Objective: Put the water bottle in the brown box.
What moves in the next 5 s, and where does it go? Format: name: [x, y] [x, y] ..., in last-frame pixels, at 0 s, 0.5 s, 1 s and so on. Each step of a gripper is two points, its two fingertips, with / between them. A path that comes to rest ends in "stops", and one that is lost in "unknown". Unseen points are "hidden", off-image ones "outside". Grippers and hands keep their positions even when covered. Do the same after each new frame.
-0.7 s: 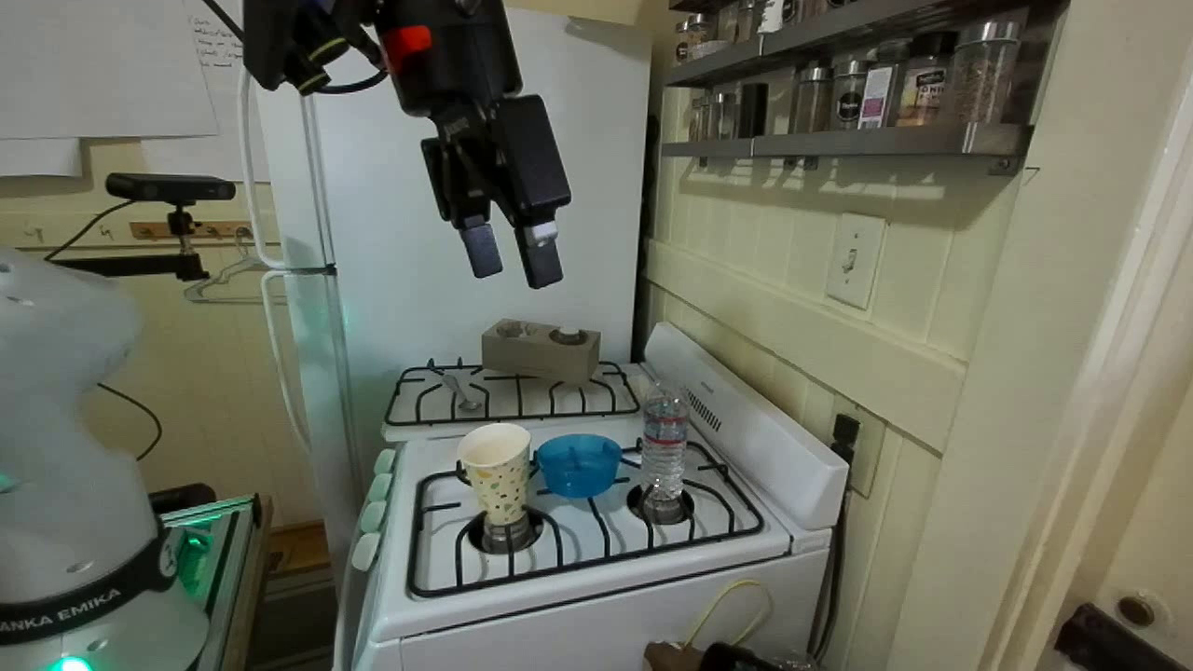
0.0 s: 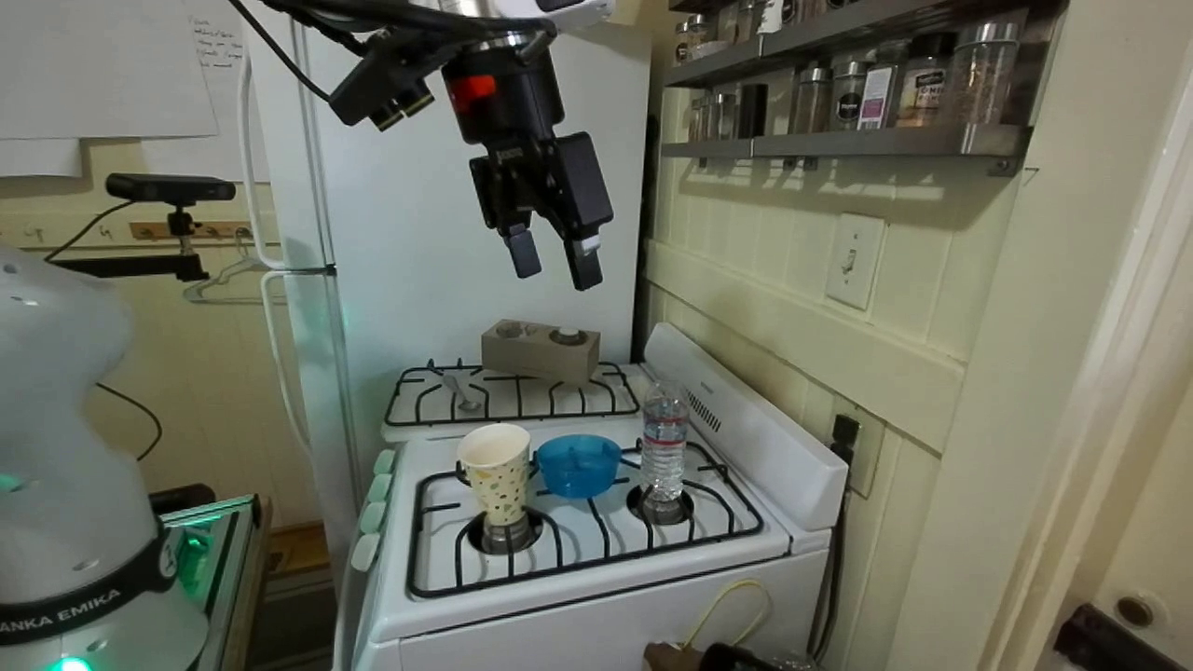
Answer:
clear plastic water bottle: [664, 440] [664, 440] [664, 440] [664, 440] [664, 440] [664, 440] [664, 440] [664, 440] [664, 440] [664, 440] [665, 405]
gripper: [588, 287]/[532, 278] [588, 285]/[532, 277] [588, 285]/[532, 277] [620, 291]/[559, 286] [618, 305]/[559, 306] [644, 346]/[592, 334] [662, 361]/[608, 345] [689, 381]/[635, 365] [688, 377]/[648, 366] [687, 385]/[655, 376] [674, 386]/[656, 381]

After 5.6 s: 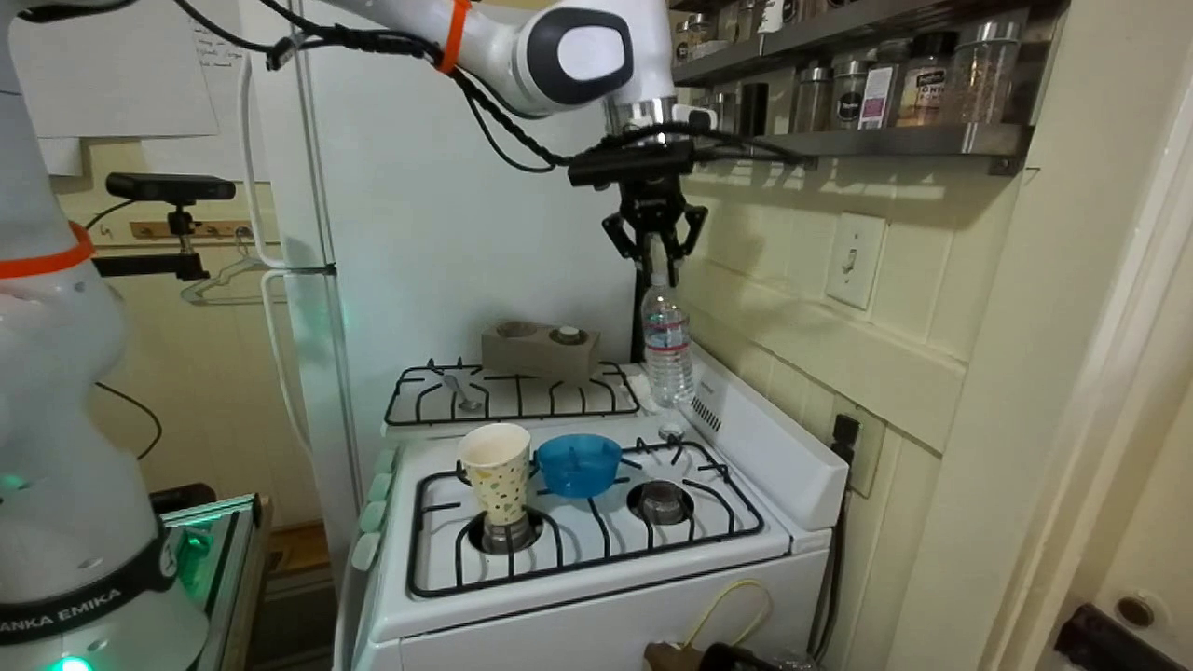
clear plastic water bottle: [667, 343] [581, 272] [560, 271] [540, 265] [517, 266] [503, 268] [504, 282] [506, 295] [507, 305] [507, 312] [507, 316]
gripper: [673, 287]/[652, 288] [584, 214]/[564, 216] [568, 209]/[548, 212] [543, 221]/[526, 223] [526, 214]/[513, 217] [508, 222]/[496, 225] [511, 234]/[499, 236] [524, 250]/[512, 252] [521, 260]/[510, 262] [510, 268]/[499, 270] [531, 238]/[501, 243]

